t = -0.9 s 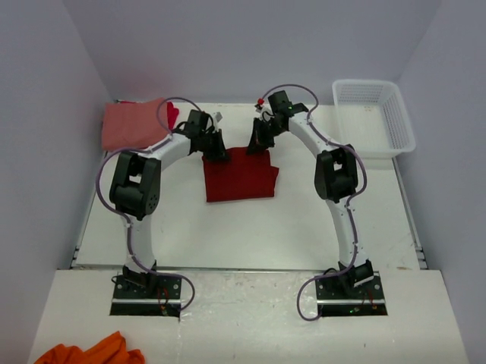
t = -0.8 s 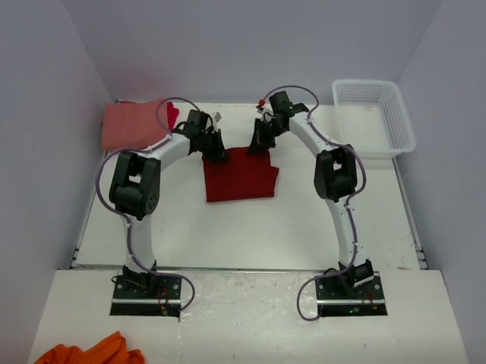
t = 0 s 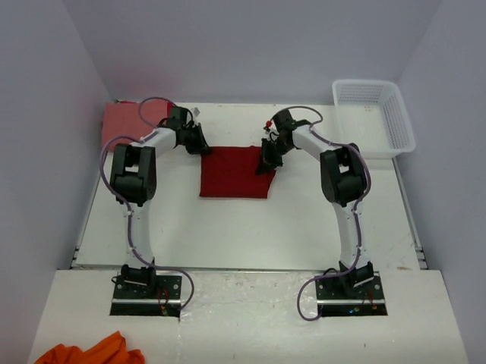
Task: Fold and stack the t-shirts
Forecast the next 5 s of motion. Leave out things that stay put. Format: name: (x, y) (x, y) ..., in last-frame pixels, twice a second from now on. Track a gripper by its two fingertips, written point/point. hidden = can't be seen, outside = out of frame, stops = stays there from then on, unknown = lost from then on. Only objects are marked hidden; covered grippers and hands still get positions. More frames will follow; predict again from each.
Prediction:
dark red t-shirt: (236, 172) (236, 172) (237, 172) (239, 173) (245, 174) (252, 174) (237, 165) (204, 139) (183, 121) (172, 109) (161, 98)
robot's left gripper: (211, 152)/(211, 152) (196, 136)/(216, 132) (187, 175)/(206, 167) (194, 173)/(211, 166) (220, 172)/(233, 168) (231, 174)/(231, 174) (217, 152)/(217, 152) (192, 118)/(192, 118) (179, 98)/(179, 98) (165, 88)/(165, 88) (157, 86)/(157, 86)
robot's right gripper: (257, 173)/(257, 173) (257, 161)/(261, 162) (275, 191)/(279, 190) (282, 196)/(286, 195) (282, 195)/(286, 194) (286, 193)/(290, 192) (286, 200)/(291, 199) (288, 203)/(289, 202) (284, 211)/(285, 211) (282, 216)/(283, 216) (281, 216)/(282, 216)

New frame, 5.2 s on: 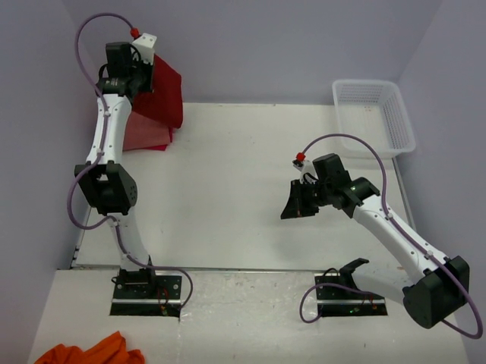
dark red t-shirt: (158, 94) (151, 102) (144, 111) (140, 120) (137, 120) stops
robot's left gripper: (151, 80)/(151, 80) (144, 89)/(144, 89) (130, 96)/(130, 96) (119, 118)/(119, 118) (95, 121)/(120, 123) (111, 65)/(139, 68) (133, 84)/(133, 84) (115, 105)/(115, 105) (123, 115)/(123, 115) (108, 121)/(108, 121) (105, 118)/(105, 118)
robot's right gripper: (282, 216)/(282, 216) (282, 216)/(283, 216) (284, 217)/(285, 216) (281, 210)/(282, 210) (279, 215)/(280, 215) (279, 216)/(280, 216) (281, 204)/(281, 204) (281, 206)/(281, 206) stops

